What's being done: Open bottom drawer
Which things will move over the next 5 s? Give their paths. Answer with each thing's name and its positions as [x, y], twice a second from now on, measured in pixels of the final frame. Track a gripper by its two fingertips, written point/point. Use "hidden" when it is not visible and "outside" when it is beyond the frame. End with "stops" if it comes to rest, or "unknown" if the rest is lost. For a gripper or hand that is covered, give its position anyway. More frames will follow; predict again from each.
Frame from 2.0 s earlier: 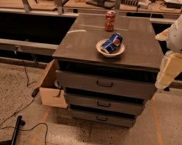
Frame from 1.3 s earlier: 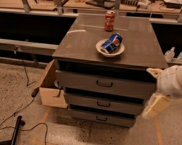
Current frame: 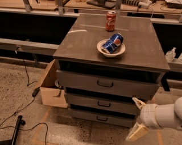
white gripper with tan fingers: [133, 98]/[127, 139] [125, 104]/[122, 141] [117, 111]/[116, 144] [112, 115]/[112, 144] [114, 114]/[113, 143] [116, 113]/[114, 141] [116, 114]/[114, 141] [116, 115]/[114, 141] [115, 115]/[113, 138] [114, 115]/[112, 134] [113, 114]/[111, 129]

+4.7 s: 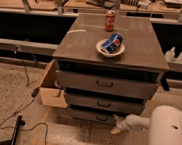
gray drawer with black handle: [103, 107] [103, 109] [102, 115] [101, 117] stops
white gripper with tan fingers: [113, 114]/[111, 133] [113, 117]/[111, 129] [111, 125]/[111, 130] [112, 128]/[112, 132] [113, 131]/[112, 133] [114, 127]/[112, 137] [113, 125]/[112, 133] [113, 124]/[113, 127] [113, 122]/[113, 124] [112, 123]/[112, 125] [111, 125]/[111, 127]

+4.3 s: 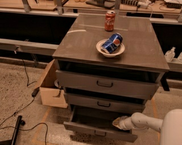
gray drawer with black handle: [101, 119] [101, 119] [101, 120] [101, 122] [101, 123] [100, 128] [100, 129] stops
white gripper with tan fingers: [113, 122]/[113, 124] [112, 125]/[112, 127] [111, 127]/[111, 129] [110, 130]/[110, 132] [111, 131]/[111, 133] [112, 138]/[112, 141] [112, 142]/[112, 144] [113, 144]/[113, 144] [113, 143]/[113, 144] [112, 142]/[112, 144] [111, 142]/[111, 144]

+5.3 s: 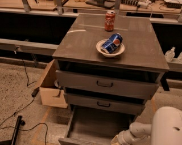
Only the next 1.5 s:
gray drawer with black handle: [99, 131] [99, 132] [99, 135] [99, 135]
white gripper with tan fingers: [111, 142]/[111, 144] [111, 143]/[111, 144] [112, 144]/[112, 144] [115, 142]/[115, 143]

